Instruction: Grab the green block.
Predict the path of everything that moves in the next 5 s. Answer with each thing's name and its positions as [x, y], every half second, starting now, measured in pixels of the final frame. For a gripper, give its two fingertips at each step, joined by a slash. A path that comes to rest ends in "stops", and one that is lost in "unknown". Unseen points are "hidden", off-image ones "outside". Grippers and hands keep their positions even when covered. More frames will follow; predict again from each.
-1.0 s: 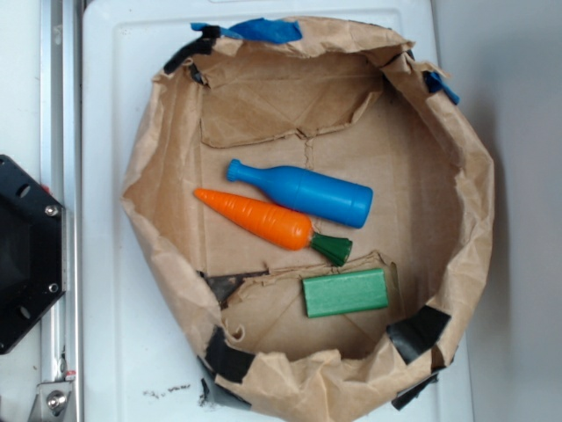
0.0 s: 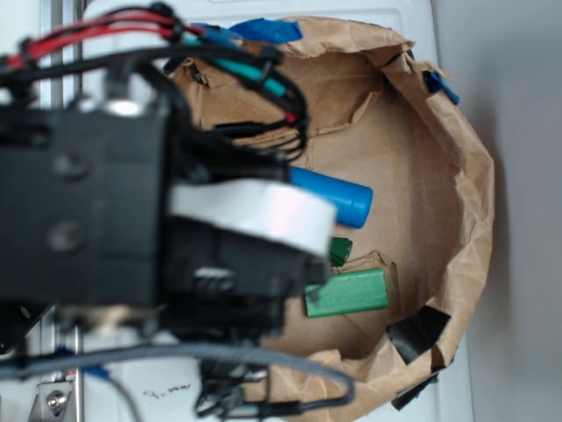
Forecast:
green block: [345, 293] [345, 293] [345, 293] [345, 293] [345, 293] [341, 287] [328, 283] [293, 265] [297, 294] stops
orange toy carrot: [273, 226] [273, 226] [273, 226] [273, 226] [270, 227] [273, 223] [260, 219] [228, 216] [220, 213] stops
blue toy bottle: [305, 193] [305, 193] [305, 193] hidden [308, 163] [306, 164] [304, 164] hidden hidden [308, 155] [308, 155]
robot's right gripper: [240, 201]/[246, 312] [307, 169]/[312, 265] [328, 162]/[332, 245] [348, 221]/[355, 301] [345, 246]/[349, 321] [339, 253]/[342, 311] [328, 250]/[331, 304] [313, 199]/[319, 261] [285, 169]/[292, 200] [280, 162]/[287, 208] [278, 152]/[301, 238]

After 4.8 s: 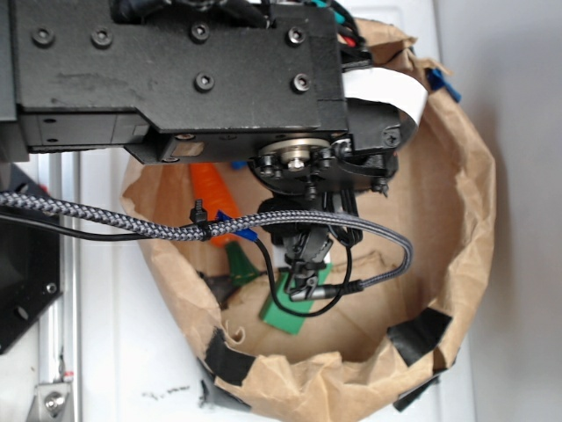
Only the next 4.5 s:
green block: [297, 294] [297, 294] [297, 294] [297, 294] [297, 294] [297, 294] [296, 291] hidden [286, 275] [286, 257]
orange toy carrot: [220, 213] [220, 213] [220, 213] [220, 213] [220, 213] [209, 215] [203, 216] [205, 218] [206, 222] [206, 223]
robot's right gripper: [291, 150]/[300, 228] [256, 176]/[299, 252] [258, 176]/[302, 253] [265, 197]/[327, 250] [262, 227]/[324, 274] [268, 239]/[330, 284] [270, 248]/[330, 294] [270, 252]/[323, 295] [275, 247]/[313, 288] [299, 194]/[321, 255]

